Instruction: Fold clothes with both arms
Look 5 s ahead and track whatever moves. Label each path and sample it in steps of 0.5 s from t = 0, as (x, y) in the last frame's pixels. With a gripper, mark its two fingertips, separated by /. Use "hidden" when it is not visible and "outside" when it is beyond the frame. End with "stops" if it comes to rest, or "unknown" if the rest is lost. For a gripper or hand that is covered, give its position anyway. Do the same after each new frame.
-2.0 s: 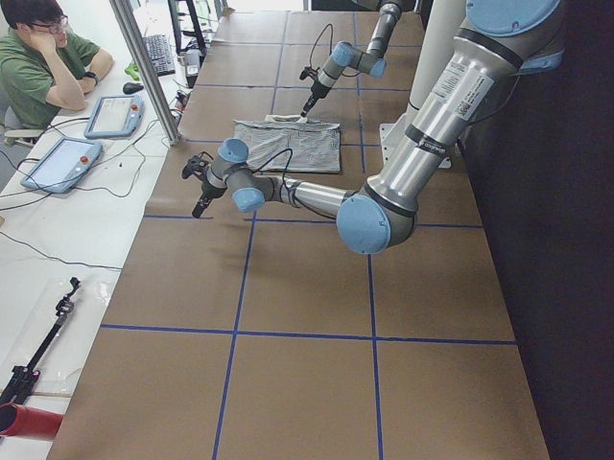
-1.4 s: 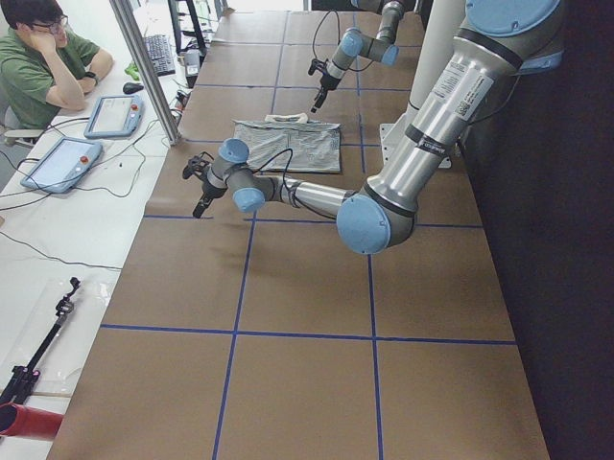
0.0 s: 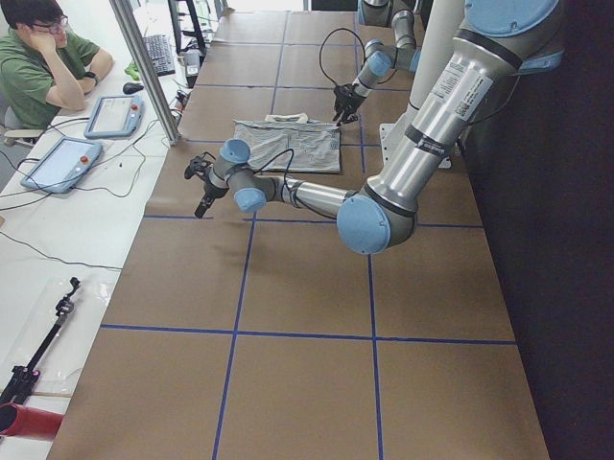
robot's right gripper: (337, 127)/(334, 122) (338, 129)/(334, 124) (337, 129)/(334, 125) (333, 125)/(333, 125) (331, 116)/(331, 116) (336, 114)/(336, 114) (337, 118)/(334, 107) (324, 118)/(320, 104) (321, 119)/(320, 114) (322, 123)/(320, 118) (322, 121)/(322, 121)

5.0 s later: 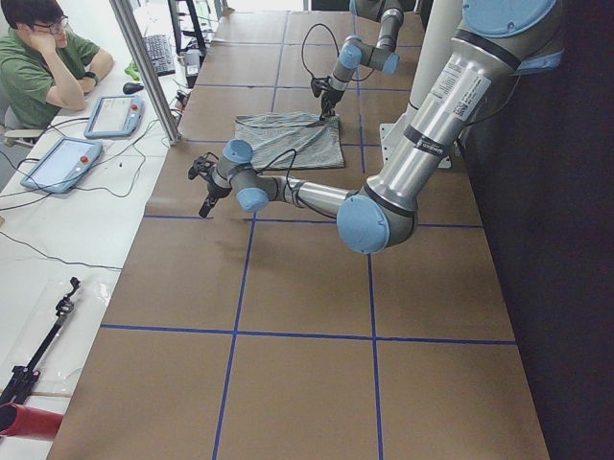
robot's left gripper: (203, 216)/(215, 199) (204, 216)/(215, 199) (204, 216)/(215, 199) (207, 210)/(218, 193) (238, 189)/(244, 169) (303, 163)/(302, 142) (335, 161)/(329, 142) (341, 164)/(337, 152) (342, 166)/(337, 154) (343, 167)/(338, 156) (342, 164)/(340, 159)
robot's right gripper: (322, 121)/(322, 121) (321, 115)/(321, 115) (323, 111)/(323, 111) (321, 113)/(318, 104) (319, 106)/(317, 98) stops

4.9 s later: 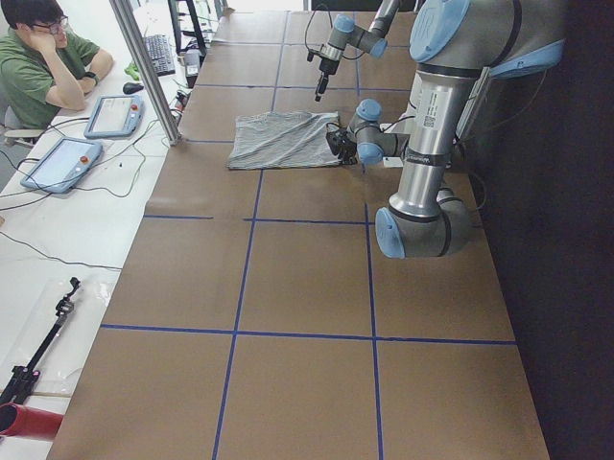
striped shirt: (288, 140) (288, 140) (288, 140) (288, 140) (288, 140) (288, 140) (288, 140) (288, 140) (290, 139) (297, 140) (310, 144)
robot's left gripper: (342, 165)/(339, 158) (341, 161)/(341, 161) (341, 161)/(341, 160) (341, 160)/(341, 160) (341, 160)/(341, 159) (341, 159)/(341, 159) (341, 159)/(341, 158) (342, 158)/(341, 157) (352, 134)/(352, 133) (364, 116)/(363, 116) (346, 128)/(345, 128)
robot's right gripper: (317, 102)/(317, 96) (316, 104)/(318, 99) (321, 117)/(327, 111) (329, 121)/(336, 115) (331, 124)/(337, 117) (332, 125)/(338, 119) (332, 125)/(337, 121) (333, 123)/(333, 123) (334, 106)/(334, 106) (341, 88)/(341, 88) (322, 105)/(323, 105)

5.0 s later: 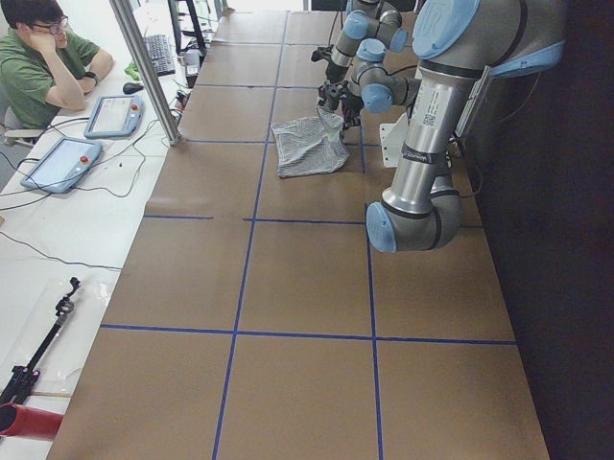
robot's left gripper: (344, 129)/(344, 129) (320, 141)/(320, 141) (303, 155)/(303, 154) (296, 164)/(296, 163) (293, 166)/(292, 157) (286, 166)/(287, 148) stops
robot's right gripper: (320, 106)/(320, 106) (296, 119)/(297, 119) (293, 126)/(293, 125) (293, 127)/(293, 126) (290, 129)/(295, 124) (291, 128)/(298, 117) (303, 126)/(306, 113) (314, 131)/(314, 117) (312, 135)/(312, 120) (303, 139)/(304, 123) (285, 139)/(287, 124)

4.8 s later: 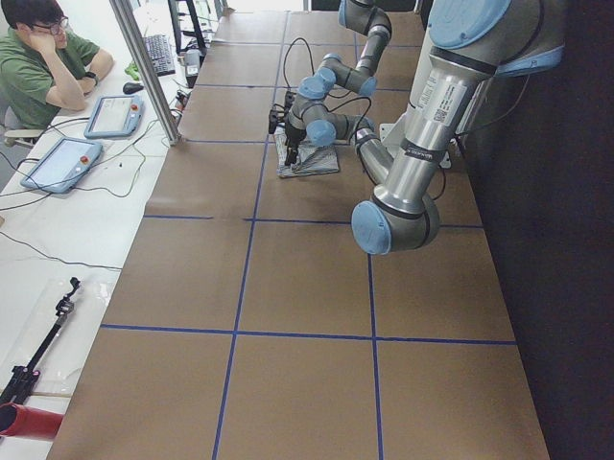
robot's left gripper: (287, 165)/(288, 147) (287, 165)/(288, 147) (292, 166)/(292, 149) (308, 172)/(307, 156) (302, 180)/(301, 164) (271, 187)/(271, 171) (253, 185)/(257, 169) stops
robot's right gripper: (295, 140)/(296, 124) (272, 137)/(275, 121) (257, 125)/(261, 110) (257, 122)/(261, 107) (258, 121)/(262, 106) (260, 120)/(264, 106) (268, 124)/(272, 111) (277, 130)/(280, 119) (279, 132)/(281, 122) (281, 133)/(283, 125) (280, 128)/(280, 128)

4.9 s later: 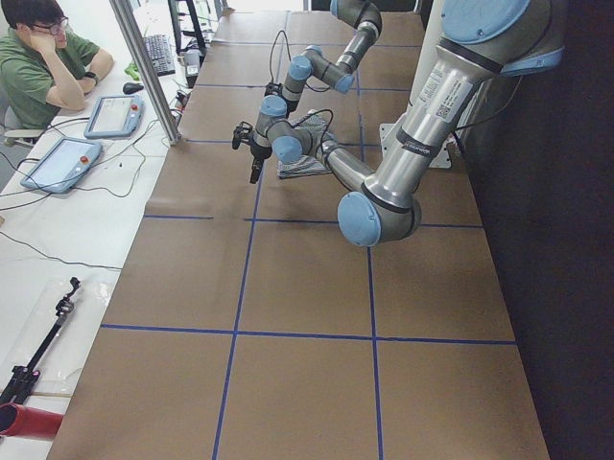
striped shirt: (306, 150) (299, 143) (292, 136) stops
robot's left gripper: (253, 183)/(257, 165) (254, 182)/(258, 165) (254, 182)/(258, 165) (255, 180)/(258, 163) (260, 173)/(264, 155) (267, 171)/(274, 154) (247, 208)/(264, 191) (252, 270)/(265, 246) (275, 314)/(280, 281) (273, 328)/(281, 295) (271, 330)/(279, 298)
robot's right gripper: (280, 129)/(281, 128) (274, 124)/(275, 124) (267, 119)/(267, 118) (264, 120)/(266, 114) (259, 107)/(262, 94) (270, 73)/(269, 61) (285, 35)/(280, 25) (302, 24)/(300, 14) (310, 23)/(308, 15) (311, 18)/(310, 11) (312, 16)/(311, 8)

